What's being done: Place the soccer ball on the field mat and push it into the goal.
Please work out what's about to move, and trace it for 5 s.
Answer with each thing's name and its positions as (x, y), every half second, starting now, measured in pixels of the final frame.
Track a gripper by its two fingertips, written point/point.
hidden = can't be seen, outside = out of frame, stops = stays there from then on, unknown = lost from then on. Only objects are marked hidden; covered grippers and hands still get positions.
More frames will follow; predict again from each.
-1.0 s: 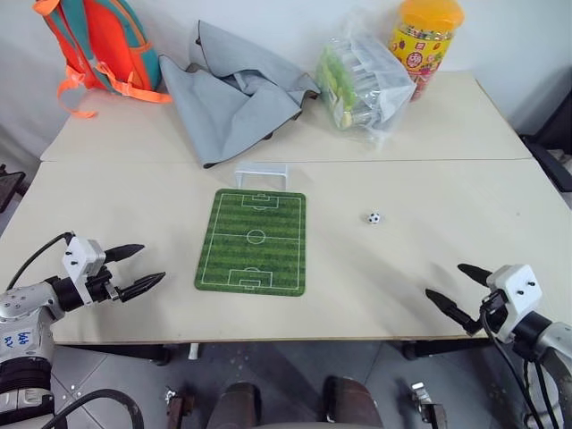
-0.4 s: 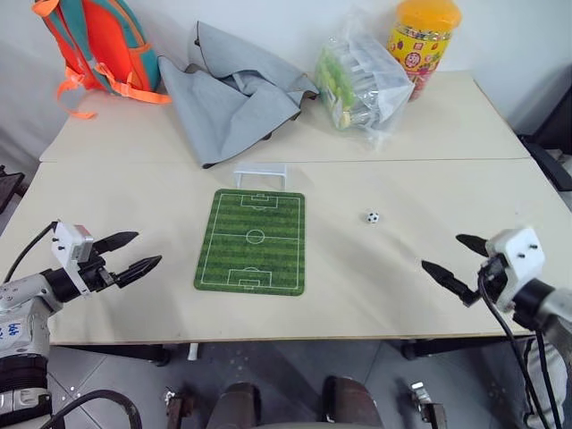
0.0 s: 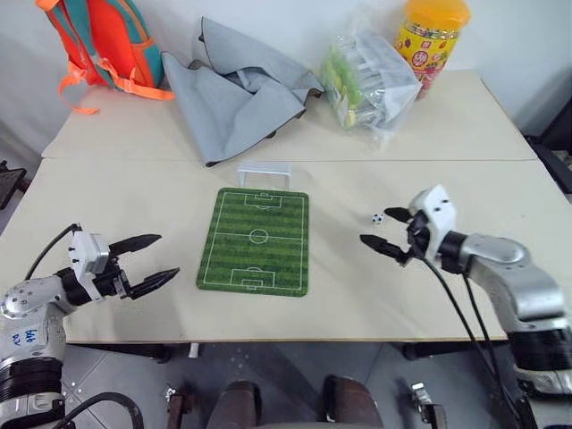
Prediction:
small black and white soccer ball: (377, 219) (366, 214) (365, 214) (285, 232) (245, 273) (239, 278) (239, 275) (239, 271) hidden (251, 223) (266, 170)
left gripper: (162, 236)/(180, 269) (168, 242)/(185, 279) (167, 240)/(185, 275) (185, 242)/(201, 275) (169, 267)/(179, 308) (156, 271)/(167, 310) (158, 261)/(171, 300) (163, 258)/(175, 298) (165, 256)/(177, 296) (165, 251)/(178, 290) (153, 235)/(171, 268)
right gripper: (359, 236)/(384, 210) (353, 224)/(375, 203) (352, 218)/(359, 210) (274, 240)/(279, 226) (235, 282)/(238, 267) (231, 287)/(232, 273) (229, 290)/(231, 265) (222, 290)/(224, 277) (220, 286)/(222, 280) (245, 235)/(247, 230) (296, 211)/(299, 202)

